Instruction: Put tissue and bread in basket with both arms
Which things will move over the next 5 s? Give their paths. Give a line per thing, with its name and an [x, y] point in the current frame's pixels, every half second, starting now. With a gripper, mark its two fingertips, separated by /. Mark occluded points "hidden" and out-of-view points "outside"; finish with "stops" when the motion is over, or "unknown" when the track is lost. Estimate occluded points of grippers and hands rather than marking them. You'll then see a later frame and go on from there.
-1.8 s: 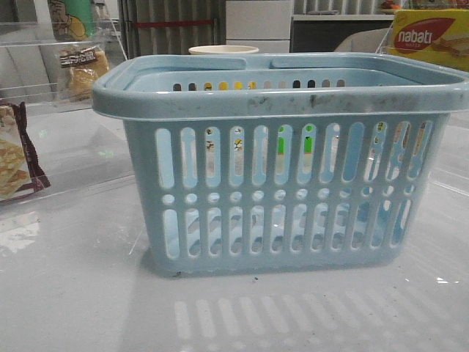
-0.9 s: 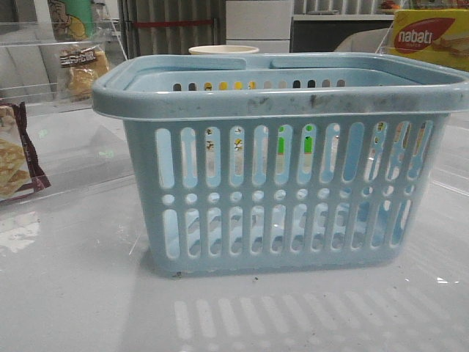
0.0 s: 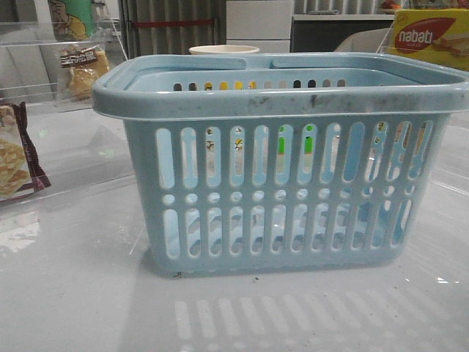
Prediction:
black tissue pack: hidden hidden hidden hidden hidden hidden hidden hidden hidden [276, 171] [279, 198]
robot's right gripper: outside outside outside outside outside outside outside outside [319, 55]/[342, 54] [312, 41]/[357, 41] outside

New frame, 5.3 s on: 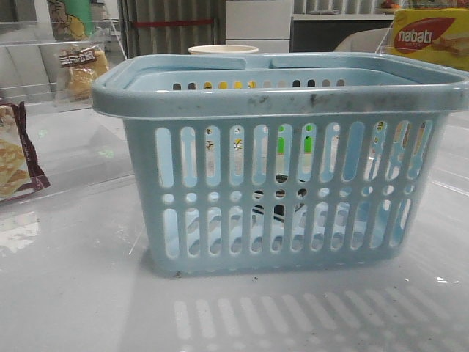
bread in clear wrapper: [83, 73] [83, 73] [83, 73] [83, 73] [83, 73] hidden hidden [211, 32] [209, 123] [220, 190] [239, 201]
robot's left gripper: outside outside/[20, 17] [33, 45]/[76, 46] [60, 66]/[99, 69] [71, 73]/[95, 75] [74, 61]/[85, 61] outside outside [239, 57]/[257, 60] outside outside

